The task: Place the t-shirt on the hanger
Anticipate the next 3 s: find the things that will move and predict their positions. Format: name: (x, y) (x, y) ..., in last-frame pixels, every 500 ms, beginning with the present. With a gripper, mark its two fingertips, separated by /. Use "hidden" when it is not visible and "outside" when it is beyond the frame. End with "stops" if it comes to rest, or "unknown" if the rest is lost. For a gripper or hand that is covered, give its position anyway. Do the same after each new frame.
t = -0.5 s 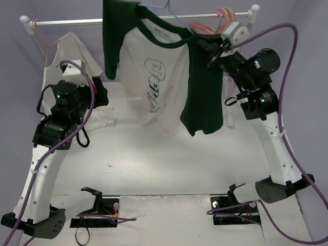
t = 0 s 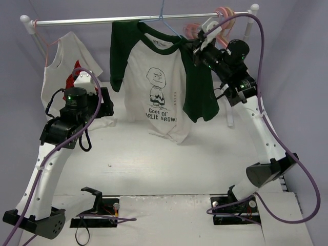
green and white t-shirt: (163, 78) (170, 86) (177, 93) stops
blue wire hanger: (162, 28) (172, 37) (182, 46) (184, 49) stops
robot's left gripper: (96, 104)/(112, 103) (97, 109)/(113, 108) (97, 112)/(113, 111) (96, 114)/(112, 112) (88, 121)/(105, 119) (88, 134)/(105, 133) (87, 139)/(103, 138)
robot's right gripper: (182, 42)/(183, 42) (183, 52)/(183, 52) (193, 54)/(194, 54) (186, 70)/(205, 63) (223, 98)/(248, 92) (233, 118)/(256, 119) (237, 121)/(261, 122)

